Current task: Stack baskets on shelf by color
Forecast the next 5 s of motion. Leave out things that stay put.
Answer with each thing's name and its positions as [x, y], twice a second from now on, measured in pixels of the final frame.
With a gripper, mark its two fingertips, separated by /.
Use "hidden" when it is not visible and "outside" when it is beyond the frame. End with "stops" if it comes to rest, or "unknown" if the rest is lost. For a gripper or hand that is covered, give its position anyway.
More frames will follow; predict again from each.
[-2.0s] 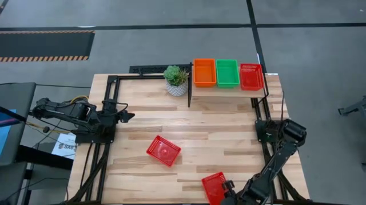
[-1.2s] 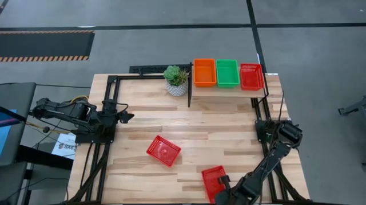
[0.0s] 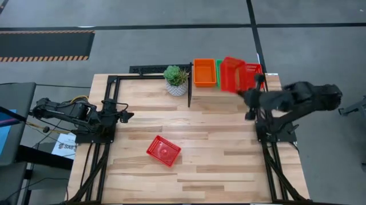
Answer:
red plastic basket: [234, 75] [253, 65] [257, 66] [257, 67] [255, 69] [255, 69] [254, 69] [253, 71] [252, 73] [250, 76] [250, 76]
robot's right gripper: [235, 94]/[235, 94] [255, 79]/[255, 79] [259, 81]/[259, 81] [255, 81]/[255, 81] [256, 82]/[256, 82] [256, 82]/[256, 82] [255, 82]/[256, 82] [253, 83]/[253, 82] [253, 84]/[253, 82] [254, 80]/[255, 73] [248, 85]/[251, 78]

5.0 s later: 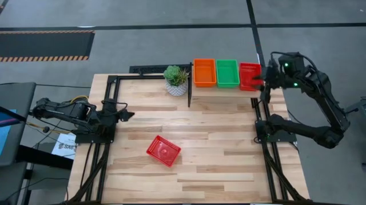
red plastic basket: [164, 151] [164, 151] [170, 152] [177, 154] [191, 157] [193, 158] [193, 158] [193, 158] [193, 153] [194, 147] [194, 140]
robot's left gripper: [128, 114]/[134, 113] [137, 133]/[143, 135] [144, 146]/[150, 151] [168, 149]/[173, 153] [197, 142]/[202, 147] [198, 126]/[203, 130] [178, 118]/[181, 126] [154, 120]/[157, 129] [149, 125]/[152, 134] stops
robot's right gripper: [248, 85]/[251, 78] [229, 109]/[228, 102] [216, 130]/[215, 124] [216, 131]/[215, 126] [214, 142]/[212, 137] [219, 153]/[218, 147] [200, 172]/[199, 165] [192, 180]/[192, 175] [194, 178]/[194, 173] [194, 160]/[193, 154] [194, 155]/[193, 150]

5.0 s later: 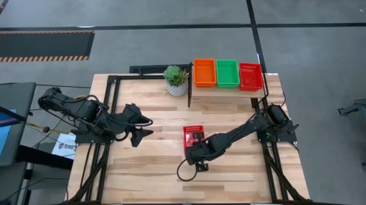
red plastic basket: [194, 140] [193, 138] [194, 132] [194, 125] [217, 106] [240, 87] [258, 71] [257, 71] [255, 71] [253, 71] [251, 72]
robot's left gripper: [148, 122]/[152, 132] [148, 120]/[152, 129] [148, 120]/[152, 129] [148, 120]/[152, 129] [148, 115]/[153, 124] [147, 108]/[153, 116] [147, 104]/[154, 112] stops
robot's right gripper: [194, 155]/[193, 150] [195, 153]/[194, 148] [193, 153]/[193, 151] [195, 143]/[195, 143] [245, 96]/[245, 96] [257, 89]/[257, 89] [251, 87]/[251, 87] [248, 84]/[248, 84] stops

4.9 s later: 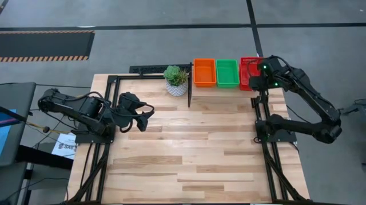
robot's left gripper: [146, 104]/[153, 112] [146, 104]/[153, 112] [146, 102]/[153, 110] [147, 104]/[154, 111] [153, 98]/[157, 108] [142, 95]/[144, 105] [141, 104]/[142, 111] [135, 106]/[136, 112] [137, 109]/[137, 115] stops
robot's right gripper: [251, 86]/[251, 85] [251, 86]/[251, 82] [252, 83]/[253, 74] [258, 72]/[263, 63] [275, 98]/[276, 88] [266, 107]/[266, 99] [262, 108]/[261, 100] [255, 110]/[254, 103] [256, 107]/[254, 100] [250, 105]/[249, 100] [266, 101]/[260, 93]

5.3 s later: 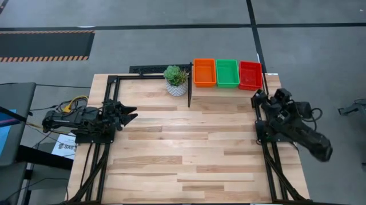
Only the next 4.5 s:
robot's left gripper: [137, 109]/[137, 115] [137, 110]/[137, 115] [137, 112]/[138, 117] [137, 112]/[138, 118] [136, 110]/[138, 117] [136, 110]/[138, 118] [141, 123]/[138, 132] stops
robot's right gripper: [261, 104]/[253, 97] [244, 112]/[241, 103] [240, 126]/[237, 117] [232, 124]/[230, 115] [228, 123]/[227, 115] stops

